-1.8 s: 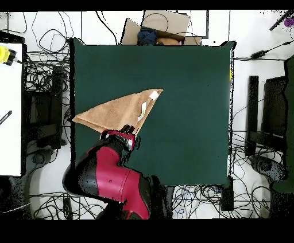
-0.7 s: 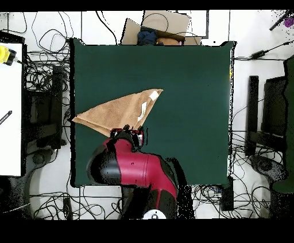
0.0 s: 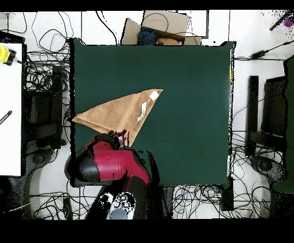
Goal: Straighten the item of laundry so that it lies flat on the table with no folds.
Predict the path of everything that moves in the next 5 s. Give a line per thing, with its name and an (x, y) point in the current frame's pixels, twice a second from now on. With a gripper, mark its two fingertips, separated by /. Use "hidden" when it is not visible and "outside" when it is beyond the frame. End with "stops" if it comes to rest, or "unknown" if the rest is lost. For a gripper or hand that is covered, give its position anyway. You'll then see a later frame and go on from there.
tan towel: (122, 116) (122, 116) (122, 116) (122, 116) (122, 116) (122, 116) (122, 116) (122, 116) (121, 116) (116, 116) (113, 117)
gripper: (114, 131)/(124, 130) (110, 140)/(118, 138) (116, 141)/(123, 139) (124, 139)/(131, 137) (129, 133)/(135, 132) (134, 131)/(140, 130) (142, 131)/(148, 130) (142, 131)/(149, 130) (139, 131)/(147, 131) (127, 135)/(135, 135) (116, 142)/(123, 141)

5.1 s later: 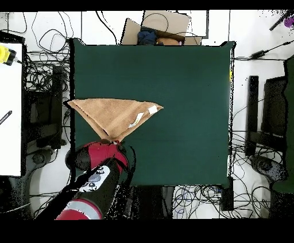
gripper: (114, 143)/(122, 142) (114, 144)/(122, 143) (117, 145)/(125, 144) (114, 147)/(122, 147) (108, 149)/(115, 148) (102, 149)/(110, 148) (101, 146)/(109, 145) (98, 137)/(106, 136) (97, 135)/(104, 134) (97, 135)/(104, 135) (97, 138)/(104, 138)

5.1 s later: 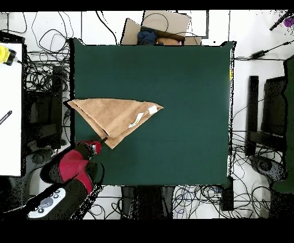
tan towel: (113, 117) (113, 117) (113, 117) (113, 117) (113, 117) (113, 117) (113, 117) (113, 116) (114, 115) (115, 112) (115, 109)
gripper: (98, 137)/(105, 137) (102, 133)/(108, 133) (110, 129)/(117, 129) (116, 130)/(122, 131) (119, 130)/(119, 130) (118, 127)/(118, 127) (117, 129)/(117, 129) (117, 120)/(117, 120) (115, 107)/(115, 107) (114, 96)/(114, 96) (113, 89)/(113, 89)

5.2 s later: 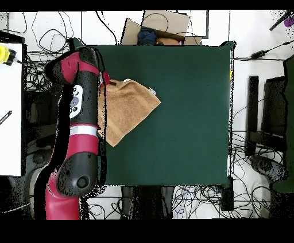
tan towel: (115, 107) (115, 106) (115, 105) (113, 105) (113, 105) (114, 104) (115, 103) stops
gripper: (113, 84)/(113, 84) (113, 78)/(113, 78) (113, 76)/(113, 76) (109, 77)/(109, 77) (107, 79)/(107, 79) (108, 76)/(108, 76) (111, 71)/(111, 71) (111, 67)/(111, 67) (109, 72)/(112, 70) (107, 72)/(115, 67) (105, 70)/(112, 65)

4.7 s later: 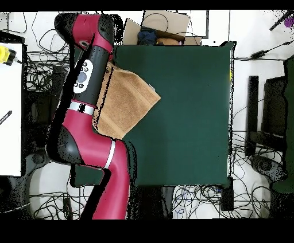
tan towel: (115, 101) (115, 101) (115, 101) (115, 101) (115, 101) (115, 101) (115, 101) (115, 101) (113, 93) (112, 86) (111, 83)
gripper: (108, 71)/(115, 66) (103, 66)/(110, 61) (102, 41)/(108, 34) (104, 42)/(108, 34) (100, 61)/(106, 54) (100, 62)/(105, 56) (103, 69)/(108, 63) (107, 77)/(112, 70) (106, 63)/(111, 56) (107, 47)/(112, 39) (107, 49)/(111, 42)

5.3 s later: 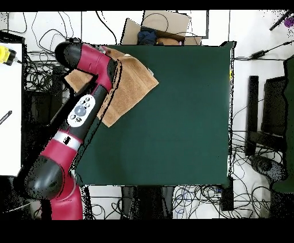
tan towel: (111, 83) (111, 85) (111, 84) (111, 84) (117, 88) (125, 95) (128, 98) stops
gripper: (100, 61)/(105, 55) (93, 90)/(99, 85) (93, 85)/(101, 82) (94, 86)/(102, 83) (100, 93)/(108, 90) (113, 107)/(121, 106) (121, 113)/(128, 112) (124, 115)/(131, 114) (130, 122)/(137, 121) (129, 119)/(137, 119) (129, 116)/(137, 117)

